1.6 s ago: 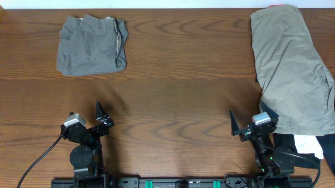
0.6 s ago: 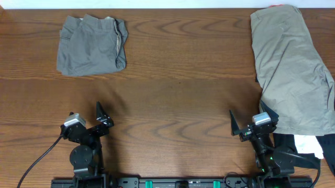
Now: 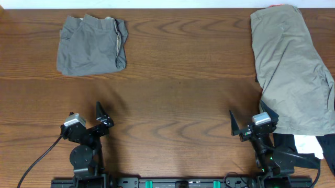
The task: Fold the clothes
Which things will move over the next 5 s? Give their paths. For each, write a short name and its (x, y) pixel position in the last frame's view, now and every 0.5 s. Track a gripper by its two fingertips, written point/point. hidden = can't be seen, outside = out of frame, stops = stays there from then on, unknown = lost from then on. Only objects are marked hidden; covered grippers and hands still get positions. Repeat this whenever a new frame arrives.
robot's left gripper: (75, 112)/(100, 103) (75, 112)/(100, 103) (75, 112)/(100, 103) (75, 112)/(100, 103) (75, 112)/(100, 103) (75, 112)/(100, 103) (79, 113)/(104, 104) (81, 112)/(105, 103) (84, 97)/(109, 89) (84, 80)/(110, 73) (94, 55)/(120, 51)
robot's right gripper: (230, 110)/(258, 101) (230, 110)/(258, 101) (230, 110)/(258, 101) (230, 110)/(258, 101) (230, 110)/(258, 101) (230, 110)/(258, 101) (231, 109)/(259, 100) (232, 108)/(261, 99) (233, 102)/(262, 92) (226, 66)/(253, 55) (229, 23)/(255, 13)

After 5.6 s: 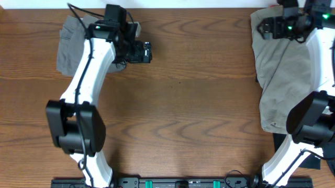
khaki shorts: (292, 76) (292, 76) (292, 76) (280, 74) (259, 73) (221, 81) (212, 84) (212, 84) (212, 84) (210, 84) (206, 84)
robot's left gripper: (130, 58)/(152, 58) (133, 56)/(153, 56) (133, 56)/(153, 56) (138, 56)/(146, 56) (110, 47)/(120, 45) (94, 55)/(104, 52) (97, 55)/(106, 53) (144, 84)/(146, 84) (153, 105)/(158, 106) (154, 95)/(166, 96) (156, 92)/(156, 92)
robot's right gripper: (263, 28)/(285, 26) (272, 40)/(289, 41) (270, 38)/(278, 40) (274, 38)/(274, 38) (211, 26)/(211, 26) (156, 53)/(161, 51) (173, 49)/(185, 45) (214, 46)/(228, 44) (216, 45)/(232, 43) stops

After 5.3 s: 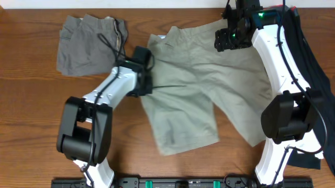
khaki shorts: (204, 84) (190, 87) (188, 87) (189, 87) (200, 84) (206, 82) (206, 82) (206, 82) (205, 83) (199, 85) (194, 88)
robot's left gripper: (141, 91)/(141, 91) (105, 95)/(128, 90) (109, 97)/(133, 93) (109, 95)/(133, 90) (109, 93)/(133, 88) (115, 106)/(139, 104) (134, 126)/(152, 126) (135, 125)/(145, 125) (138, 127)/(139, 127) (106, 134)/(127, 128) (108, 103)/(132, 95)
robot's right gripper: (216, 45)/(232, 43) (216, 44)/(230, 43) (219, 55)/(234, 53) (234, 56)/(234, 56) (254, 49)/(265, 51) (241, 46)/(258, 47) (240, 44)/(257, 44) (240, 44)/(257, 44) (240, 44)/(257, 44) (240, 44)/(257, 44) (231, 63)/(231, 63)

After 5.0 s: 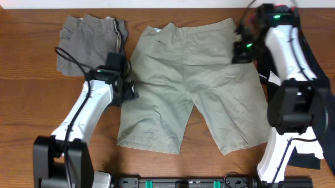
khaki shorts: (194, 88) (194, 88) (197, 79) (200, 74) (202, 70) (203, 68) (203, 68) (203, 69) (197, 76) (185, 93) (181, 97)
robot's left gripper: (108, 103)/(132, 95) (103, 92)/(127, 83) (103, 91)/(126, 83) (103, 89)/(127, 81) (102, 87)/(126, 80) (104, 63)/(128, 60) (127, 45)/(148, 47) (145, 48)/(155, 49) (143, 64)/(143, 64) (121, 81)/(121, 81) (104, 88)/(118, 86)
robot's right gripper: (231, 63)/(231, 63) (208, 85)/(208, 85) (213, 62)/(213, 62) (219, 51)/(220, 51) (217, 73)/(226, 73) (185, 85)/(194, 81) (202, 79)/(212, 76) (204, 78)/(215, 76) (203, 75)/(213, 72) (203, 76)/(211, 75) (209, 90)/(211, 90)

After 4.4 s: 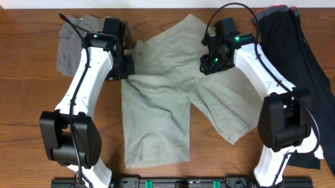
khaki shorts: (186, 91) (181, 97) (181, 97) (183, 89) (184, 82) (186, 74) (186, 74) (177, 88) (173, 89) (172, 85) (174, 80)
robot's left gripper: (123, 78)/(124, 77) (111, 87)/(115, 87) (95, 86)/(114, 82) (96, 78)/(114, 73) (100, 73)/(118, 67) (107, 61)/(126, 60) (119, 74)/(120, 74) (106, 97)/(106, 96) (89, 109)/(108, 106) (81, 82)/(102, 73) (81, 79)/(103, 69)
robot's right gripper: (201, 71)/(211, 69) (208, 91)/(210, 91) (219, 64)/(220, 64) (210, 37)/(212, 37) (214, 23)/(219, 23) (213, 28)/(230, 27) (208, 33)/(224, 32) (208, 44)/(225, 44) (195, 59)/(205, 57) (193, 74)/(205, 72) (198, 46)/(209, 43)

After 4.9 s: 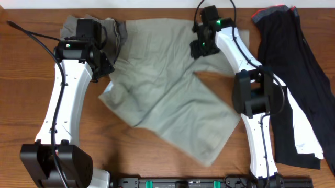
khaki shorts: (172, 81) (182, 75) (192, 69) stops
robot's left gripper: (81, 79)/(103, 69) (81, 78)/(103, 68) (94, 82)/(114, 75) (119, 84)/(137, 83) (132, 74)/(148, 77) (134, 87)/(146, 88) (130, 87)/(141, 89) (133, 91)/(141, 94) (137, 92)/(138, 93) (133, 87)/(134, 87) (128, 99)/(128, 99)
robot's right gripper: (194, 53)/(206, 50) (206, 37)/(220, 34) (206, 43)/(225, 41) (209, 38)/(229, 34) (209, 38)/(229, 35) (209, 37)/(229, 33) (209, 37)/(229, 33) (209, 37)/(229, 33) (209, 37)/(229, 33) (209, 37)/(229, 33) (210, 39)/(229, 36)

